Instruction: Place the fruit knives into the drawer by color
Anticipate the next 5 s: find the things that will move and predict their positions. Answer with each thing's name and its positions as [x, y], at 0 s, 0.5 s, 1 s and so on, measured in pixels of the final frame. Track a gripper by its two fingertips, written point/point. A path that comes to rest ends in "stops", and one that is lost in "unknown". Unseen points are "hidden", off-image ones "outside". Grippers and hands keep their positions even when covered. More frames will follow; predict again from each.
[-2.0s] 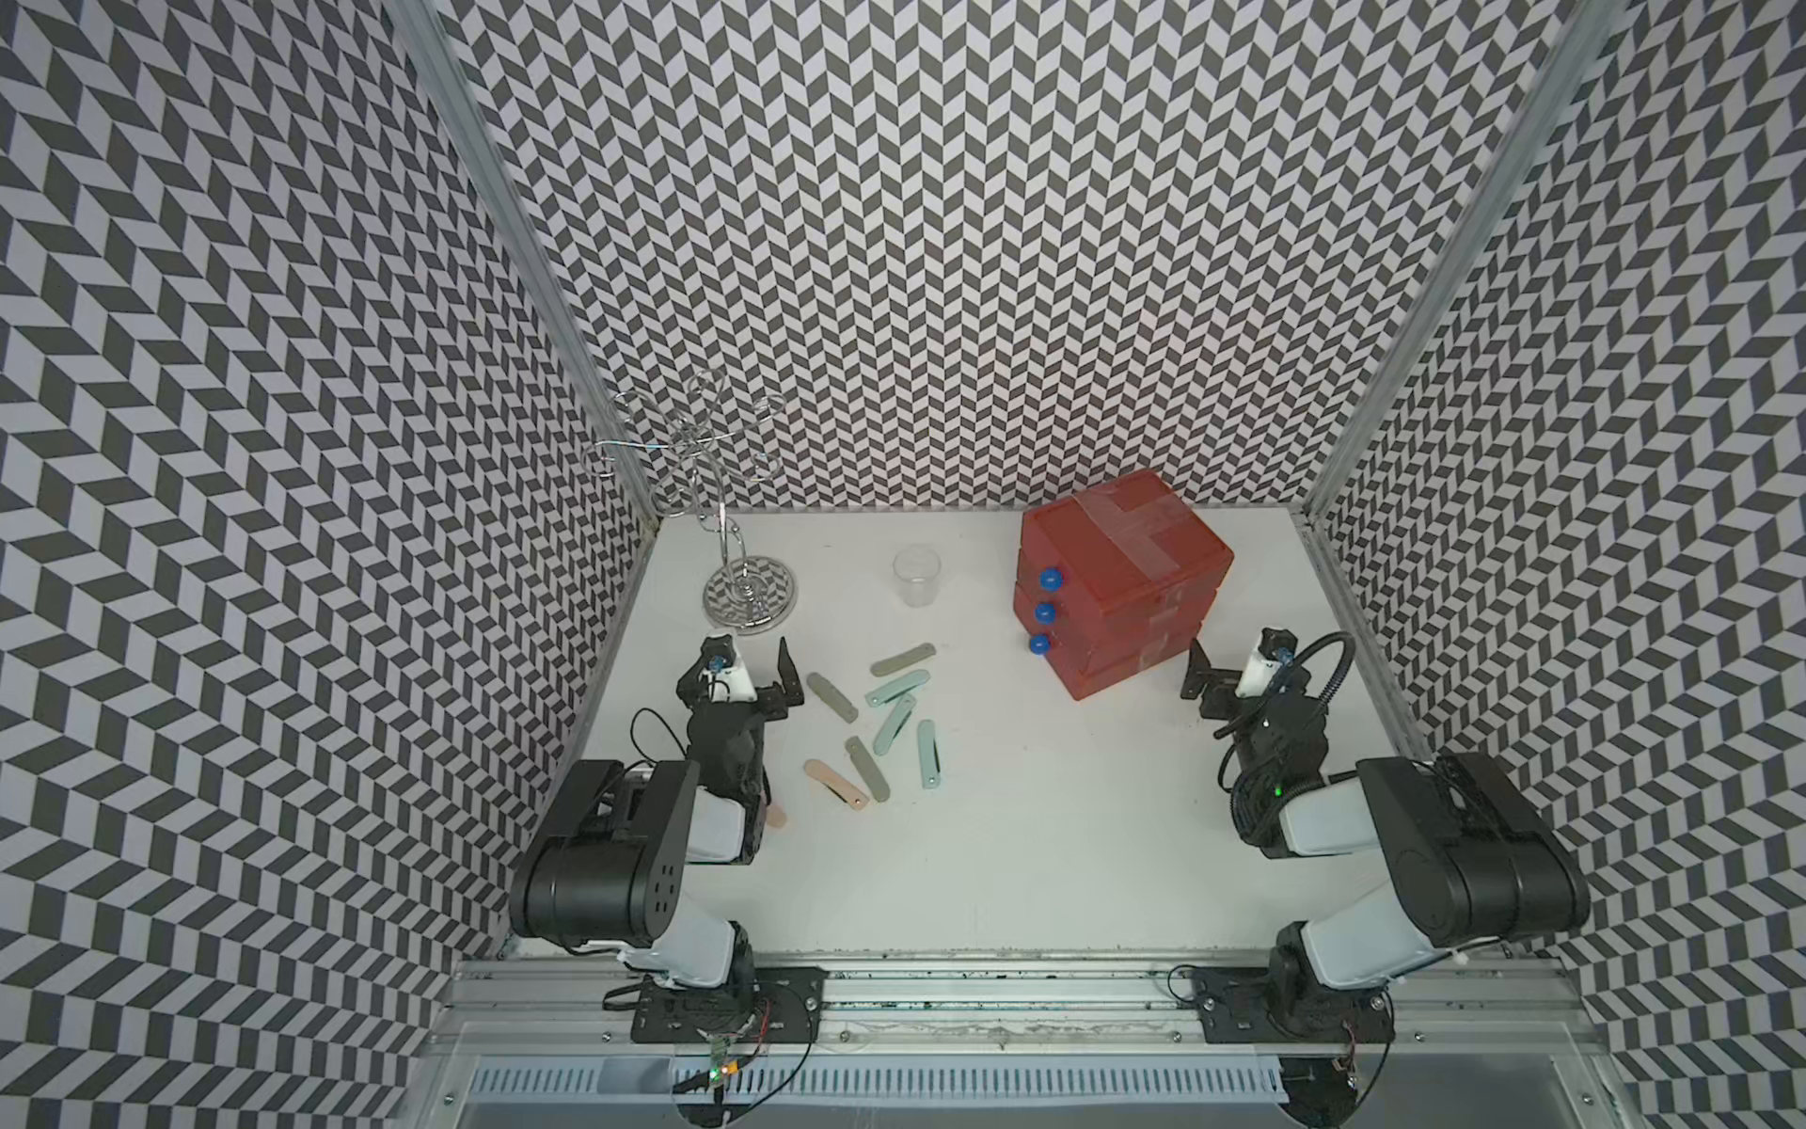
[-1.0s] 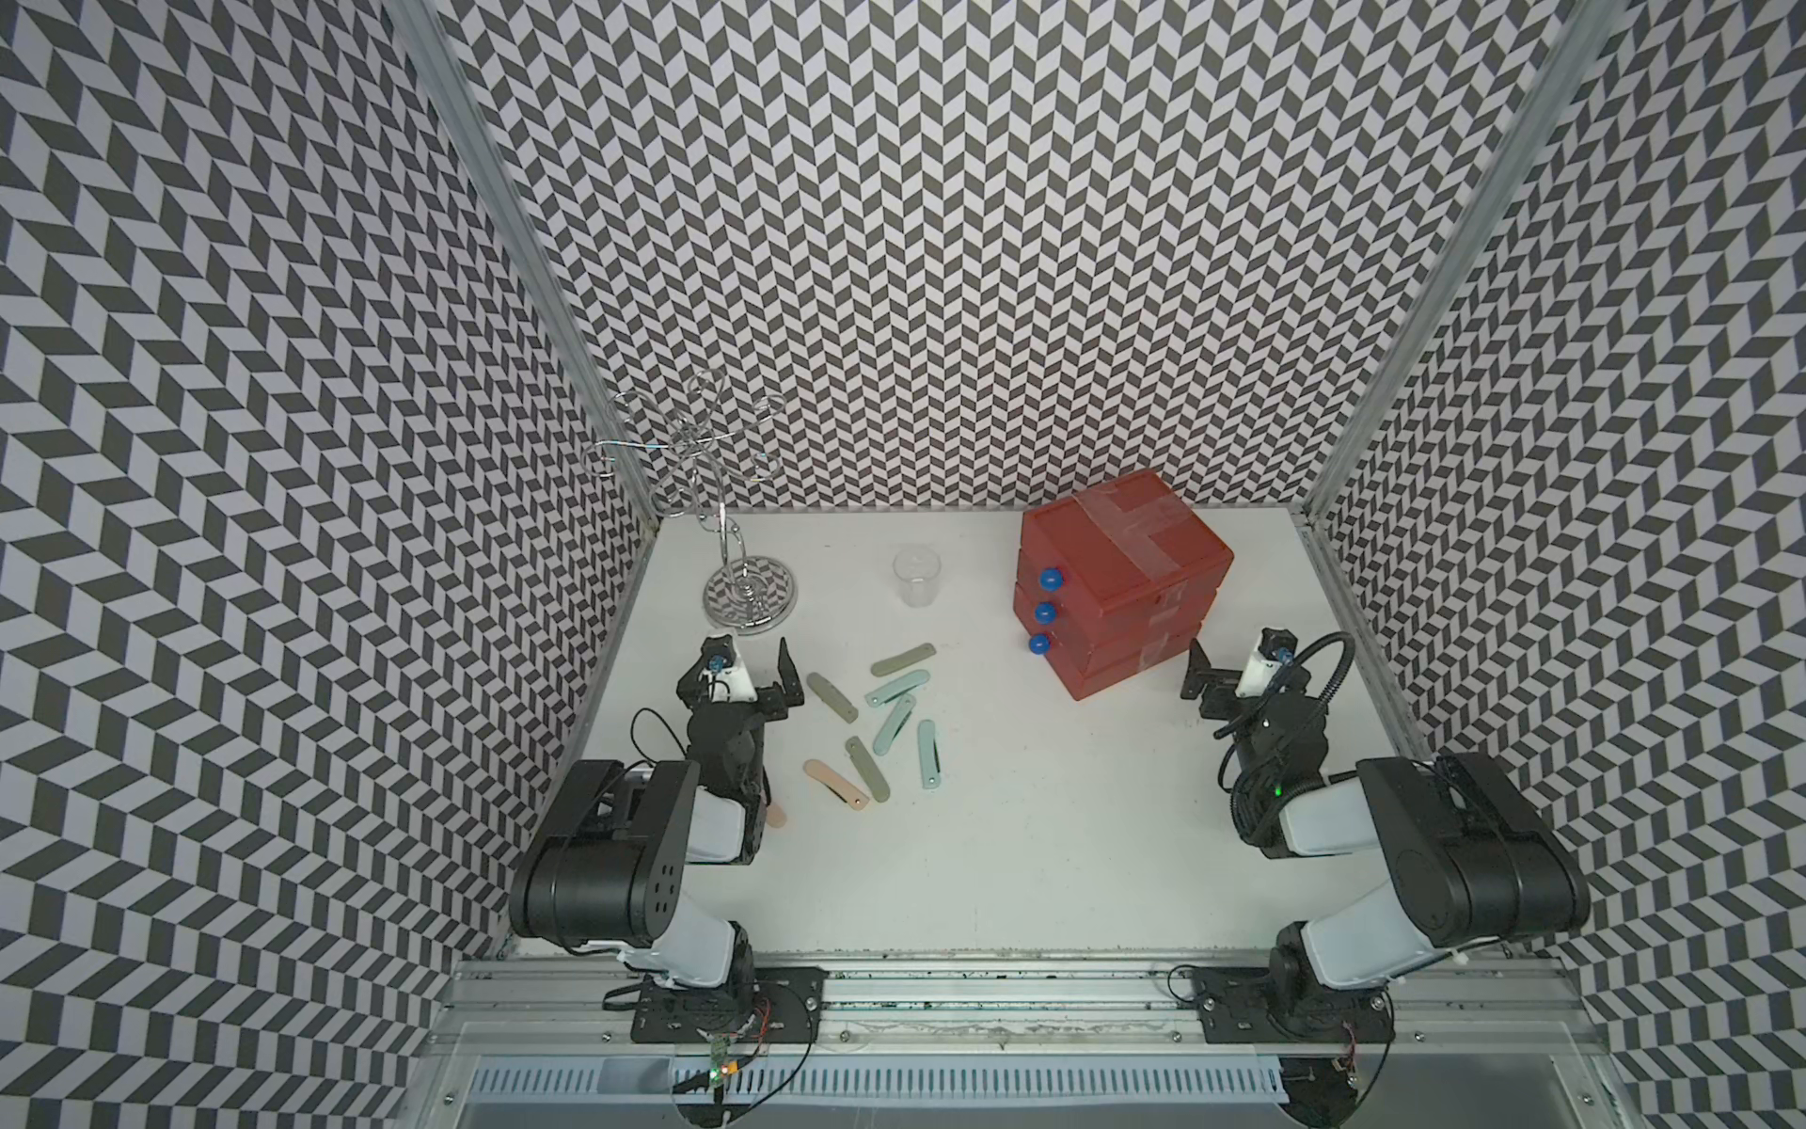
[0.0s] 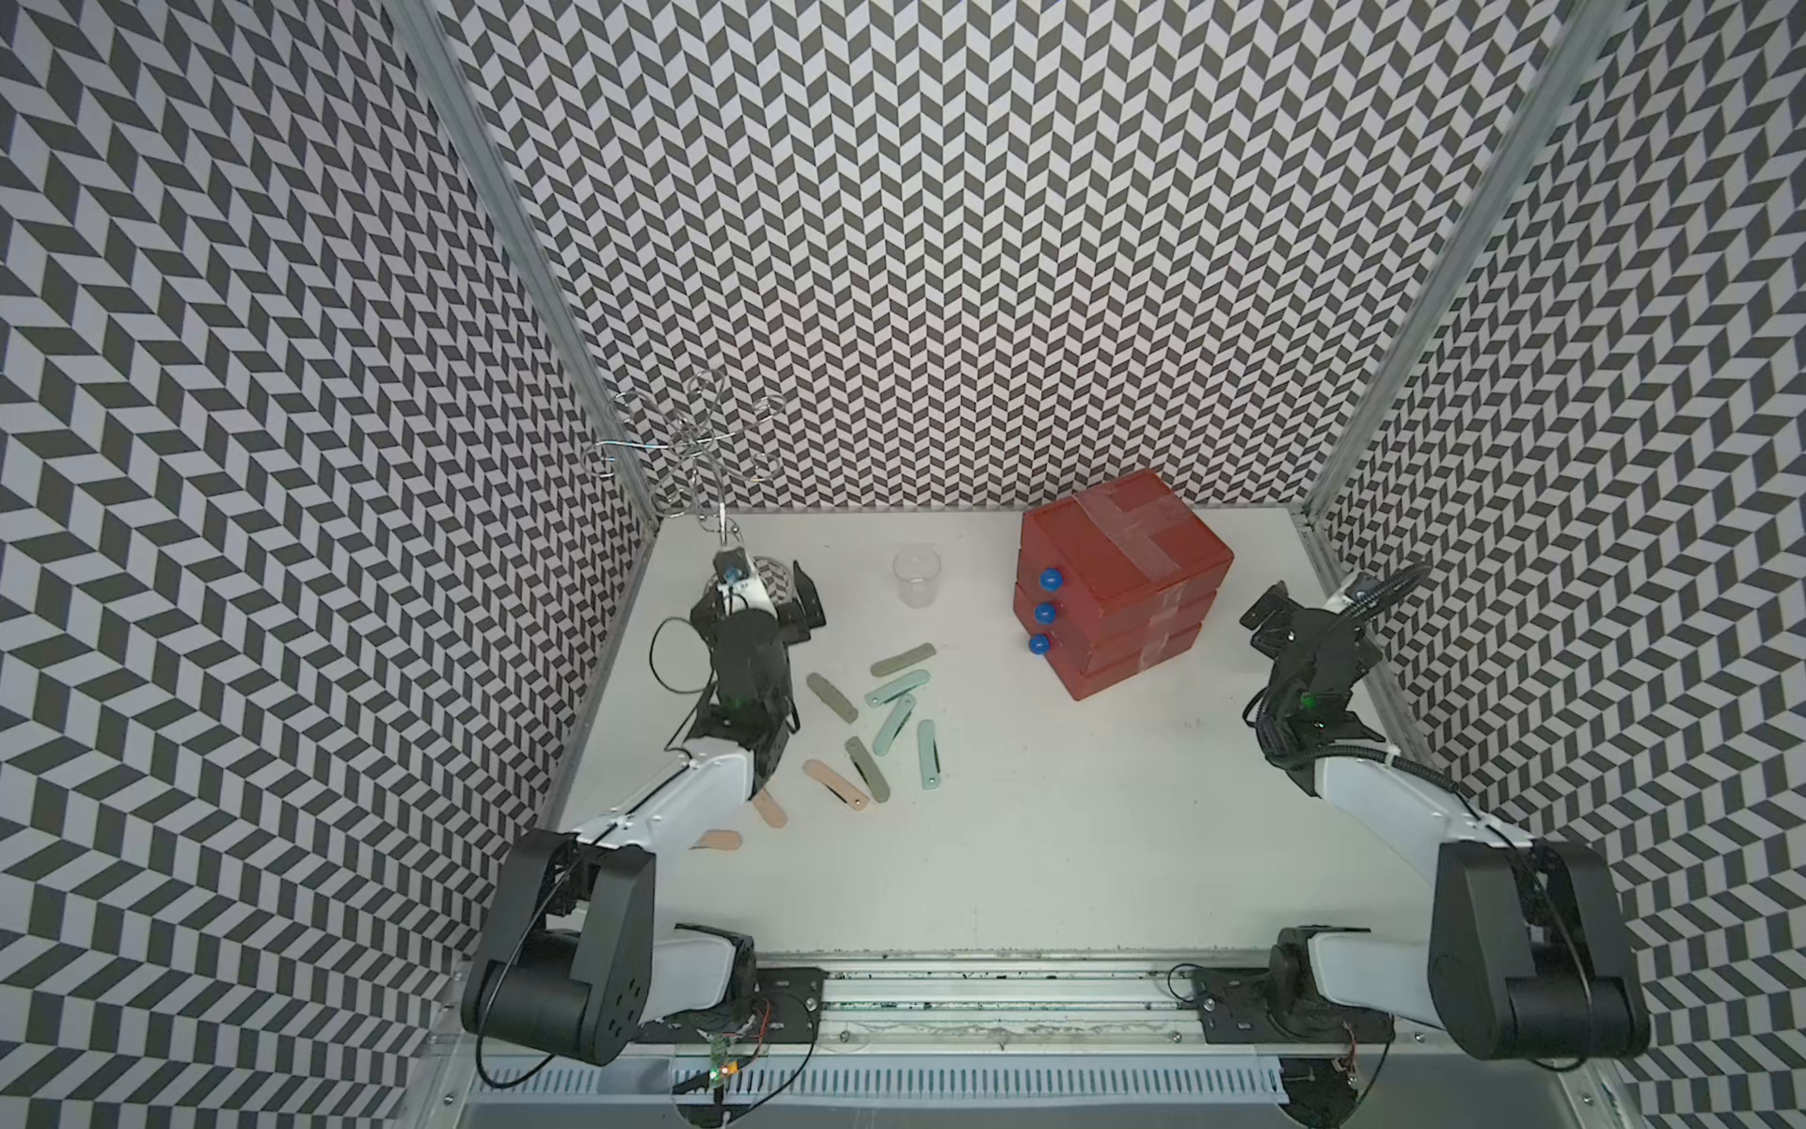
left gripper: [722, 562]/[796, 559] [839, 517]/[899, 517] [916, 510]/[963, 514] [965, 527]/[1003, 538] [992, 540]/[1024, 555] [1003, 552]/[1034, 569] [1014, 563]/[1043, 582] [1025, 568]/[1050, 586] stops
right gripper: [1245, 615]/[1281, 581] [1234, 593]/[1253, 543] [1201, 570]/[1211, 518] [1151, 546]/[1160, 503] [1127, 541]/[1134, 502] [1118, 548]/[1125, 510] [1110, 556]/[1116, 519] stops

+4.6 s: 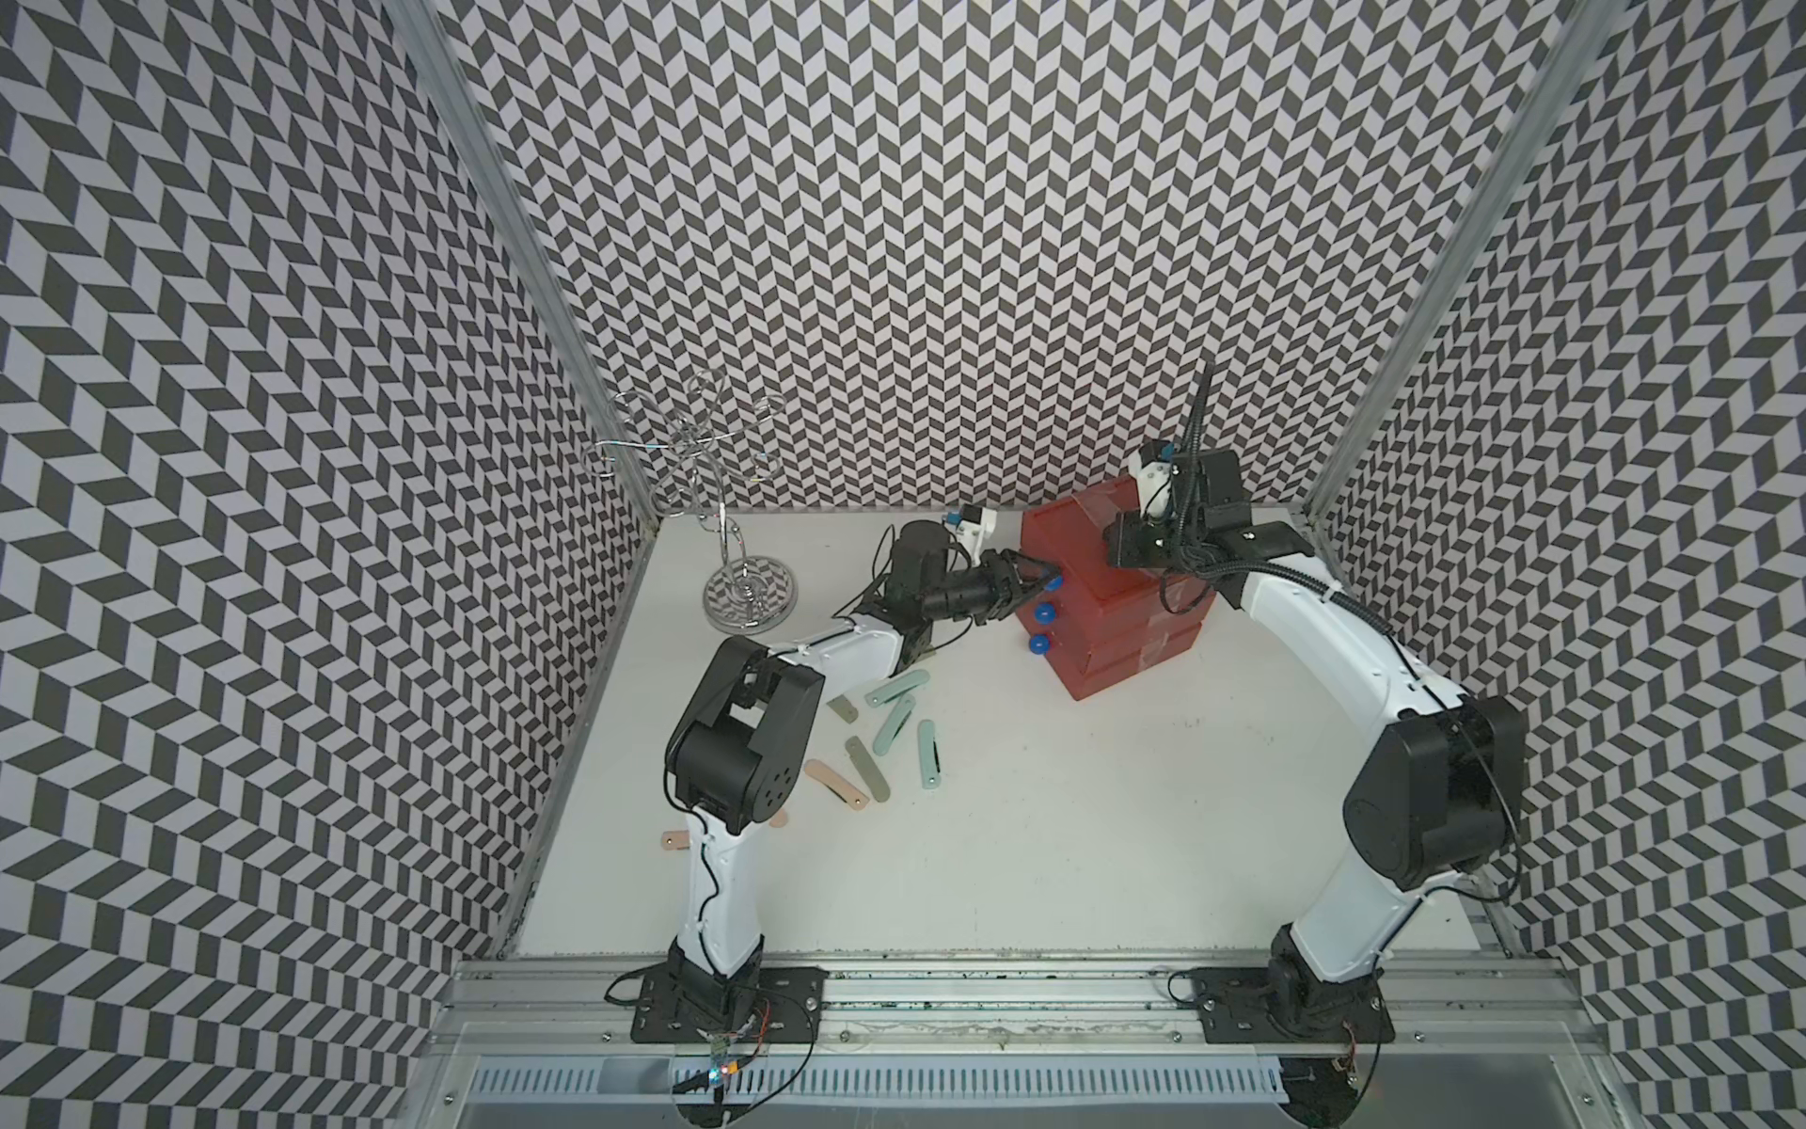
red drawer with blue knob: [1101, 564] [1088, 569] [1073, 575] [1048, 584] [1033, 590] stops
left gripper: [1050, 570]/[1061, 581] [1036, 573]/[1048, 586] [1018, 578]/[1032, 592] [989, 589]/[1001, 605] [957, 593]/[978, 610] [903, 642]/[931, 653] [849, 729]/[878, 727] [825, 789]/[860, 772] [822, 799]/[856, 779] stops

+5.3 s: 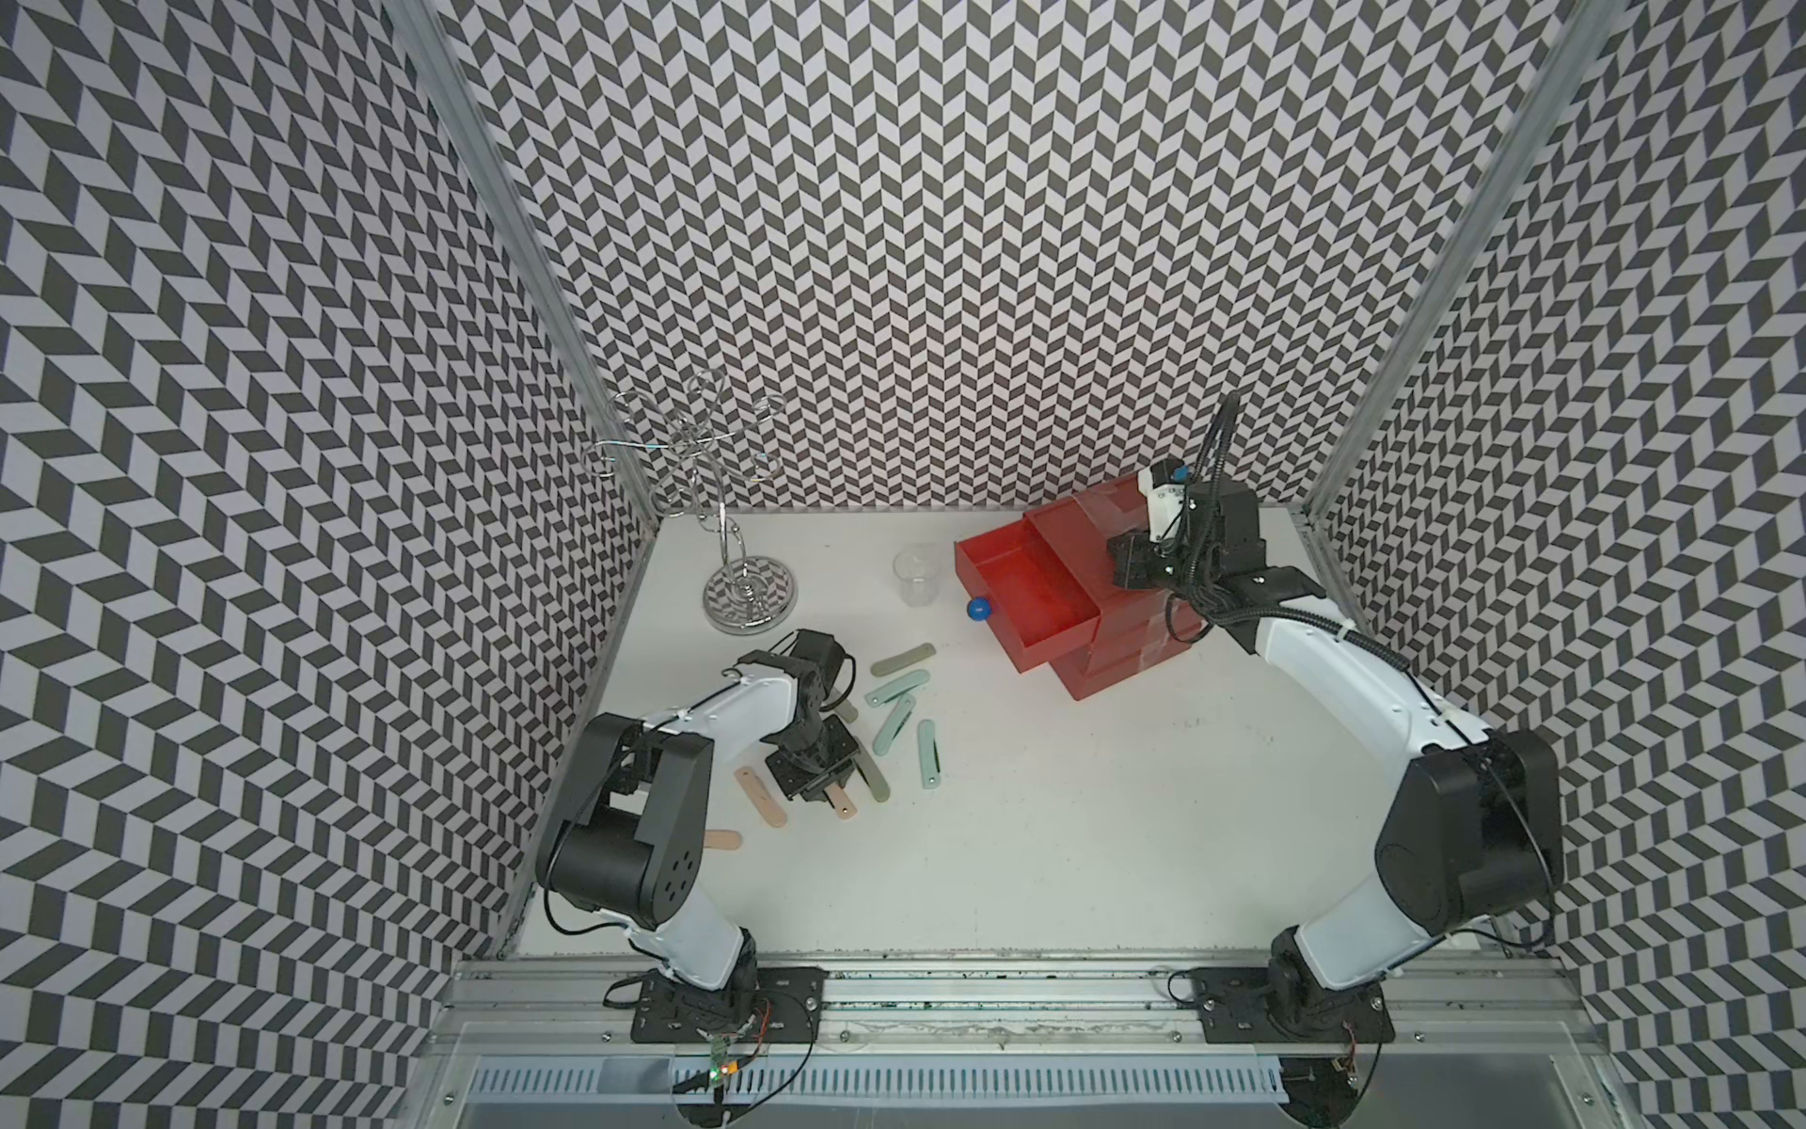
peach folding fruit knife: [830, 787] [828, 783] [827, 778] [853, 733] [901, 661] [964, 595] [999, 580] [1027, 579] [1036, 591] stops
left gripper: [821, 793]/[838, 782] [820, 788]/[837, 777] [819, 784]/[836, 772] [845, 738]/[862, 727] [893, 667]/[909, 656] [955, 600]/[970, 589] [990, 585]/[1006, 573] [1019, 581]/[1036, 570] [1019, 585]/[1039, 570] [982, 600]/[1006, 583] [891, 631]/[916, 614]

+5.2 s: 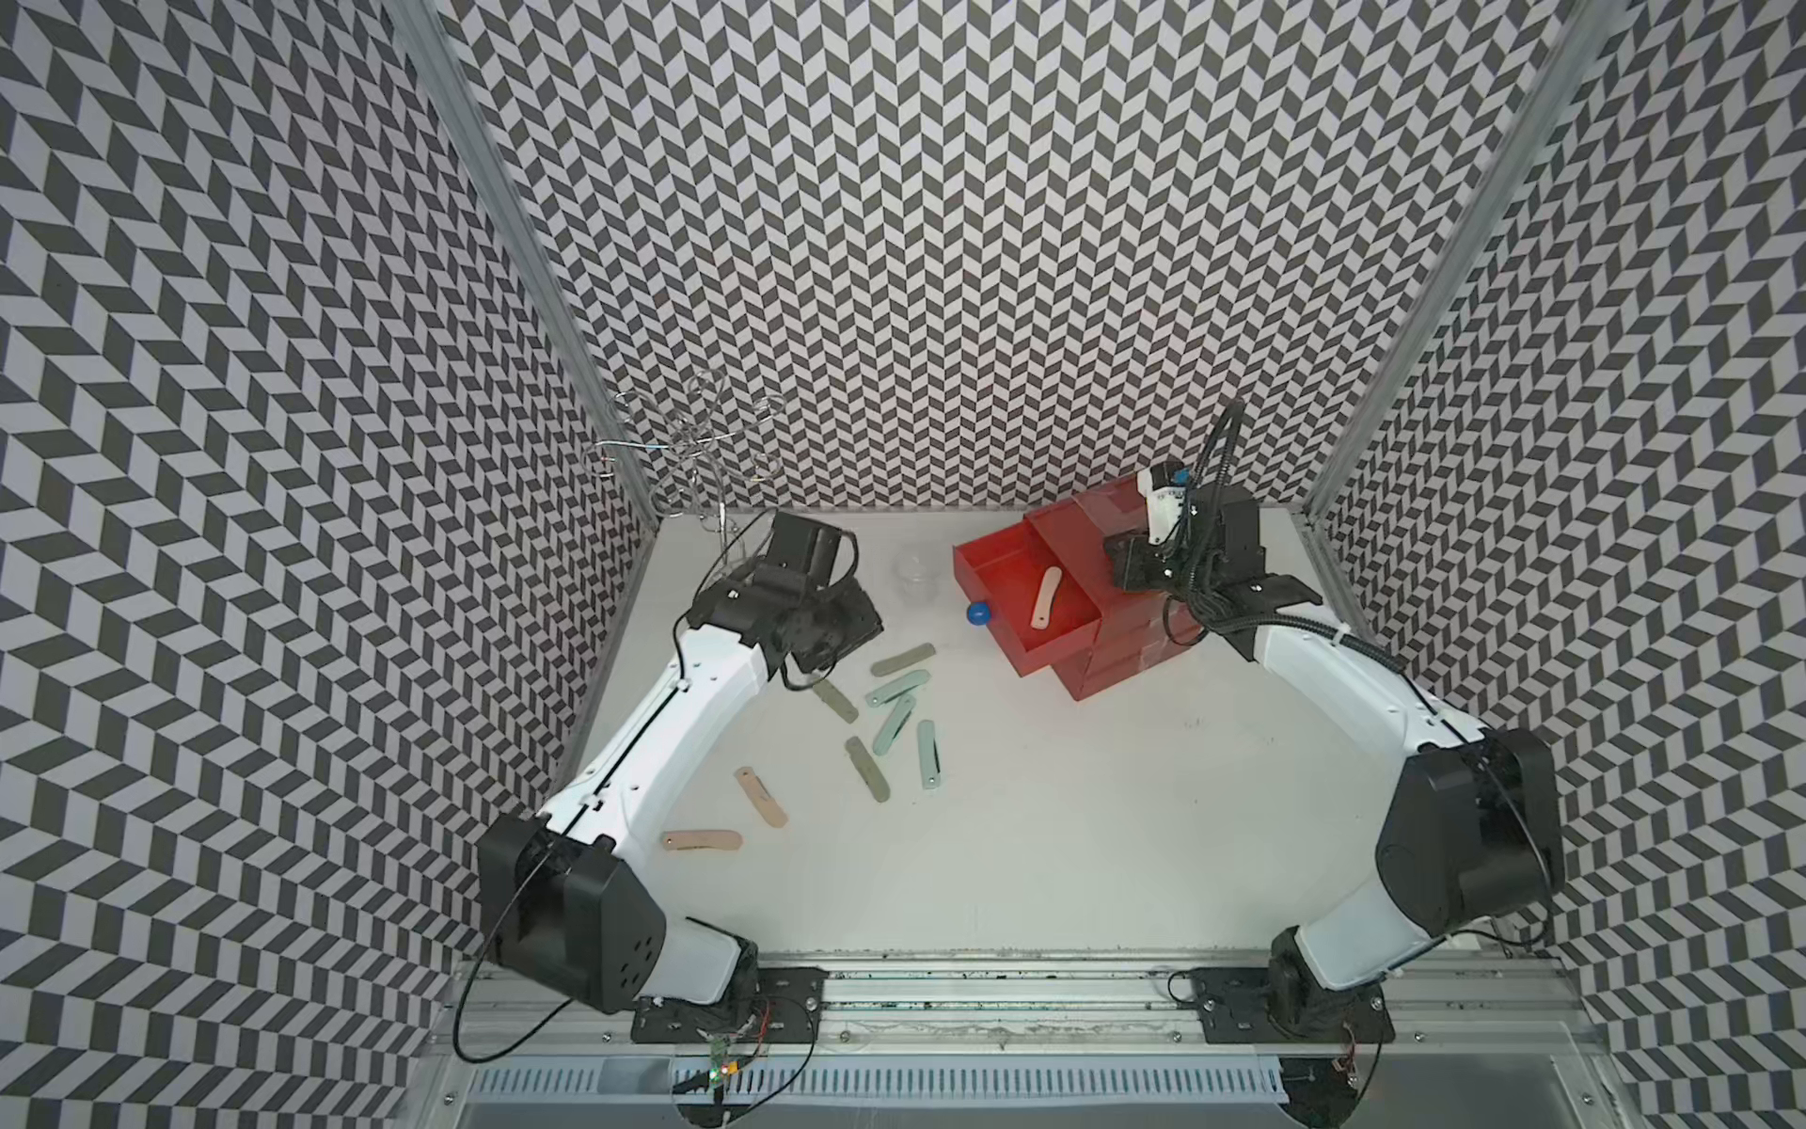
peach folding fruit knife: [762, 796] [762, 796] [762, 796] [762, 796] [762, 796] [762, 797] [762, 798] [765, 797] [781, 785] [800, 759] [847, 689]
left gripper: [855, 644]/[880, 627] [809, 717]/[838, 698] [763, 790]/[796, 770] [749, 806]/[784, 786] [746, 805]/[780, 787] [747, 803]/[777, 789] [750, 802]/[774, 790] [757, 799]/[777, 791] [773, 787]/[792, 779] [791, 762]/[811, 753] [838, 692]/[858, 681]

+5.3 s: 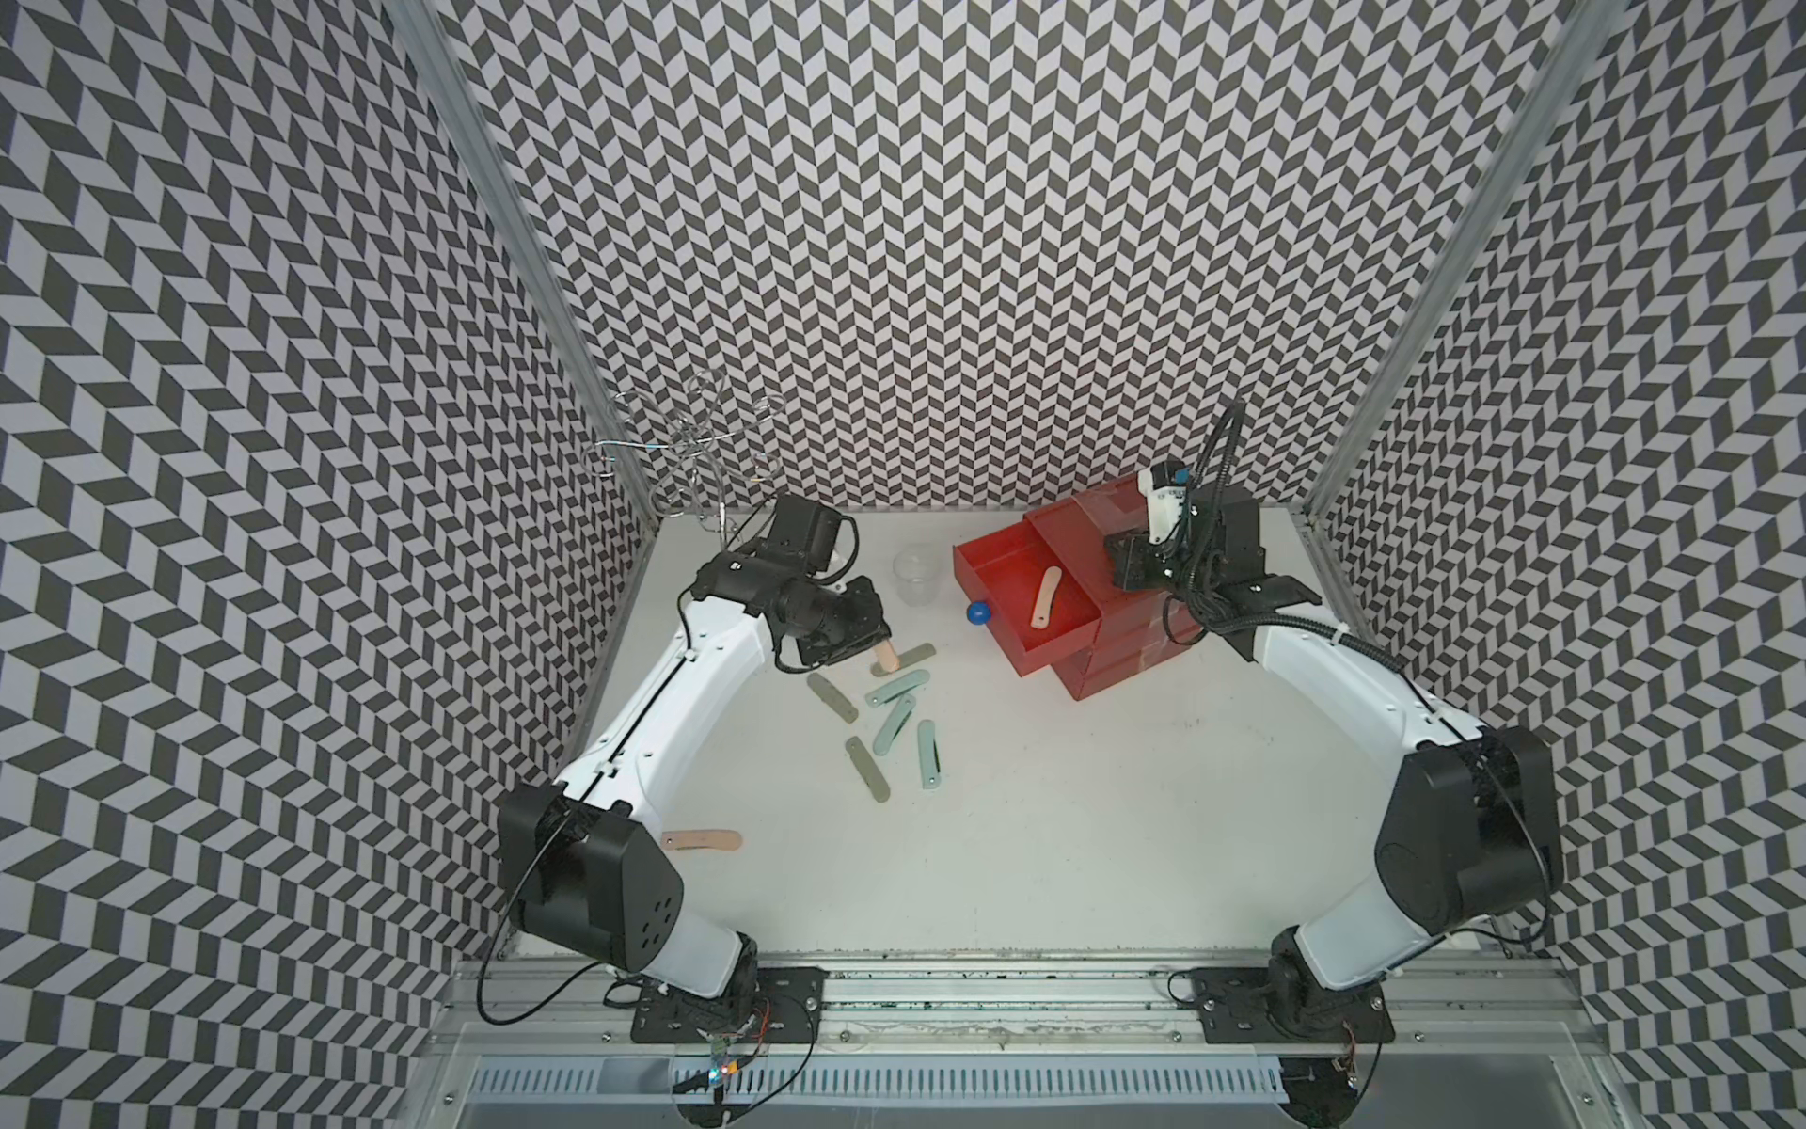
peach folding fruit knife: [875, 646] [996, 573] [1038, 584] [1041, 591] [1041, 593] [1059, 595] stops
left gripper: [866, 649]/[886, 638] [988, 576]/[1005, 564] [1030, 584]/[1047, 573] [1032, 591]/[1049, 580] [1031, 593]/[1050, 581] [1028, 590]/[1054, 575] [978, 547]/[1003, 530] [894, 625]/[922, 602] [805, 736]/[836, 706] [725, 833]/[759, 796] [719, 855]/[745, 816]

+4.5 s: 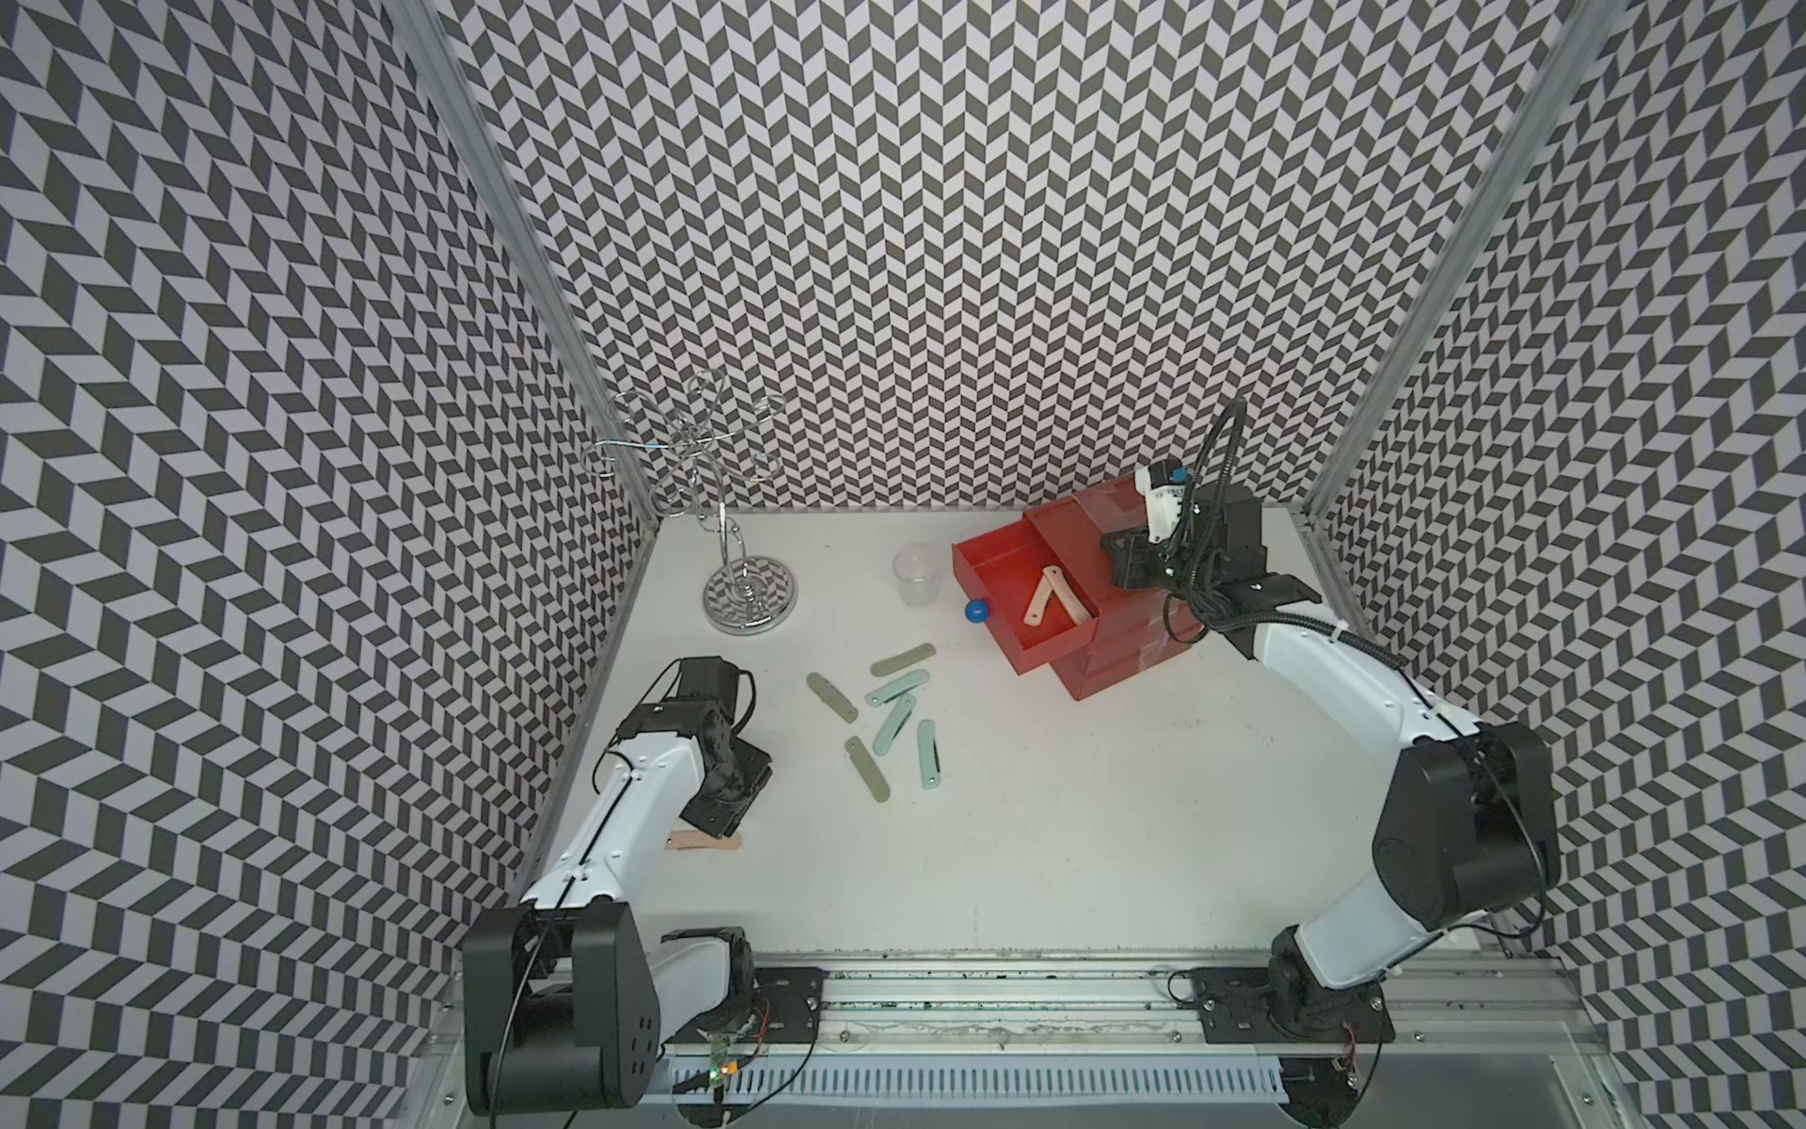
peach folding fruit knife: [703, 838] [703, 838] [703, 838] [703, 838] [703, 838] [730, 813] [775, 782] [803, 772] [830, 723] [874, 637] [965, 588]
left gripper: [725, 833]/[759, 796] [719, 855]/[745, 816] [710, 862]/[731, 822] [703, 857]/[717, 823] [703, 851]/[712, 829] [725, 825]/[740, 807] [767, 791]/[786, 779] [796, 780]/[814, 769] [824, 732]/[841, 720] [868, 645]/[885, 634] [959, 597]/[976, 585]

